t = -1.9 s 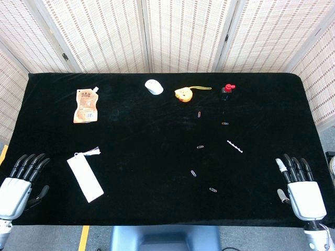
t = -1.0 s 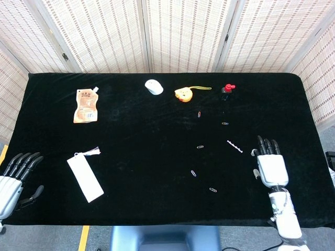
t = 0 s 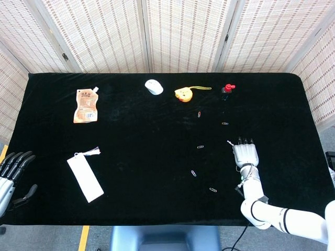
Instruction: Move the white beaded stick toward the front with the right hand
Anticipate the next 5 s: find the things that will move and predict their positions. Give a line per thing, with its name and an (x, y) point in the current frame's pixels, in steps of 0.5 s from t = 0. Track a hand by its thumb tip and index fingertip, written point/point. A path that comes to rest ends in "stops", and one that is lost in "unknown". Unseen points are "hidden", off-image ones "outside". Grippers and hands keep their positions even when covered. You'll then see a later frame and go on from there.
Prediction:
white beaded stick: (235, 146) (236, 143) (236, 143) (236, 143) (236, 143) hidden hidden hidden hidden (224, 136) (214, 142)
left robot hand: (36, 186)/(35, 156) (36, 186)/(36, 156) (37, 186)/(37, 156) (34, 185)/(34, 155) (31, 185)/(31, 156) (28, 184)/(29, 156) stops
right robot hand: (238, 165)/(233, 150) (247, 163)/(244, 145) (241, 159)/(239, 140) (235, 149)/(234, 134) (232, 145)/(231, 133) (231, 144)/(230, 135) (231, 144)/(230, 136) (230, 143)/(229, 137) (227, 141)/(227, 135) (221, 139)/(220, 135) (208, 143)/(208, 139)

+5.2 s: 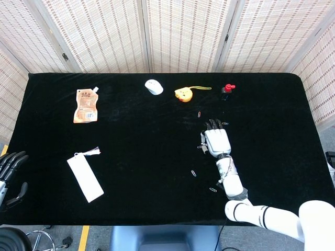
white beaded stick: (208, 144) (200, 145) (196, 147) (193, 157) (190, 169) (191, 173) (200, 178) (209, 187) (212, 189) (213, 188) (231, 178)
right robot hand: (203, 145)/(203, 142) (194, 146)/(194, 142) (191, 148)/(191, 144) (188, 157)/(188, 153) (184, 170)/(184, 166) (186, 174)/(186, 171) (194, 180)/(194, 176) (204, 189)/(204, 185) (207, 191)/(206, 188) (208, 190)/(208, 186) (226, 180)/(226, 176)

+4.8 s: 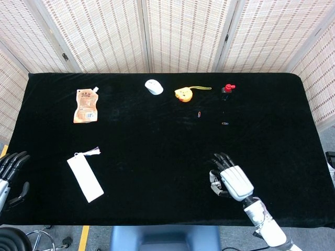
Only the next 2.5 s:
white beaded stick: (218, 183) (255, 170) (273, 166) (265, 168) (251, 171) (251, 171)
left robot hand: (27, 184)/(29, 156) (33, 183)/(37, 157) (38, 184)/(43, 158) stops
right robot hand: (213, 186)/(213, 181) (249, 171)/(250, 167) (268, 167)/(269, 163) (264, 168)/(264, 160) (267, 172)/(263, 146) (273, 182)/(269, 156)

